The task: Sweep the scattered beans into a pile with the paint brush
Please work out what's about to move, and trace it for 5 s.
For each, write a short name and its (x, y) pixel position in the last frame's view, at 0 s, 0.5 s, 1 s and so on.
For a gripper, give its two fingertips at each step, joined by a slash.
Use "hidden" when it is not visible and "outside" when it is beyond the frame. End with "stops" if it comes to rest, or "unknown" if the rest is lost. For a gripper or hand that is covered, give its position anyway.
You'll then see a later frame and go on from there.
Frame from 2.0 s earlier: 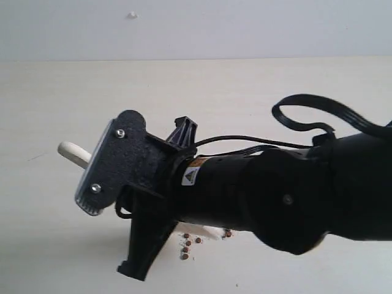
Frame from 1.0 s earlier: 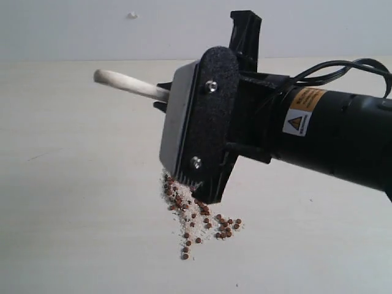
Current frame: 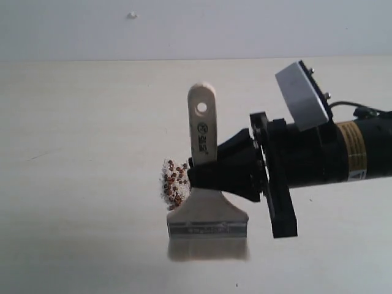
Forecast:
wooden paint brush: (207, 193) (210, 218) (191, 175) (191, 168) (209, 208) (212, 215) (204, 178) (199, 151) (217, 103) (260, 113) (276, 99)
brown beans and white grains: (195, 203) (195, 203) (195, 197) (193, 193) (191, 192) (191, 192) (190, 189) (189, 184) stops
robot's right gripper: (187, 173)/(188, 164) (193, 207)/(195, 199) (177, 148)/(180, 143) (168, 130)/(170, 125) (190, 205)/(188, 197) (194, 199)/(193, 191) (184, 159)/(183, 152) (181, 132)/(181, 127) (199, 81)/(203, 77) (244, 86)/(251, 83) (255, 66)/(263, 63)

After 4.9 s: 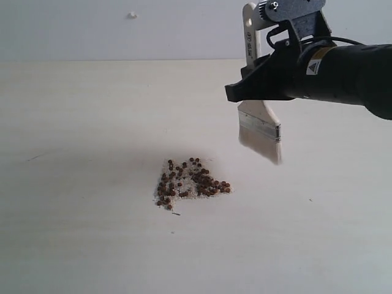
wooden paint brush: (257, 101) (353, 89) (293, 144) (259, 155) (227, 154) (220, 143) (235, 112) (214, 106) (178, 125) (159, 140) (200, 130)
brown beans and white grains: (189, 184) (189, 184) (189, 184) (189, 184) (185, 184) (182, 184) (182, 184) (182, 184) (182, 185) stops
robot's right gripper: (245, 74)/(253, 72) (343, 62)/(353, 60) (286, 117)/(296, 116) (252, 132)/(262, 131) (216, 126)/(225, 125) (208, 117)/(216, 116) (226, 85)/(236, 83) (193, 89)/(201, 86) (162, 108)/(169, 104) (136, 125)/(142, 119) (149, 82)/(156, 76)

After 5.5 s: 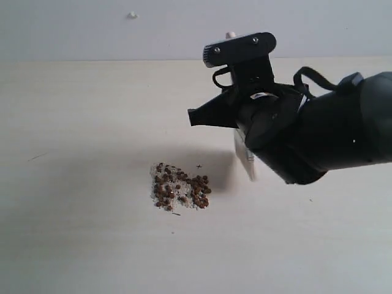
wooden paint brush: (241, 119) (221, 156) (202, 153) (209, 135) (238, 116) (267, 98) (293, 75) (304, 38) (255, 114) (277, 156) (274, 168)
robot's right gripper: (228, 96)/(237, 94) (217, 127)/(225, 126) (197, 125)/(206, 125) (205, 105)/(214, 105) (205, 97)/(215, 96) (234, 107)/(243, 102) (260, 39)/(269, 29) outside (213, 108)/(218, 99) (256, 120)/(263, 120) (229, 160)/(234, 162)

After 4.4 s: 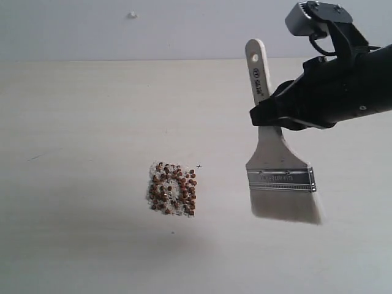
wooden paint brush: (277, 153) (275, 166) (272, 178) (269, 191) stops
robot's right gripper: (251, 118)/(258, 117) (230, 157)/(235, 158) (236, 159)/(241, 161) (247, 153)/(265, 155) (266, 116)/(267, 116) (327, 103)/(327, 103) (365, 91)/(365, 91) outside outside outside outside

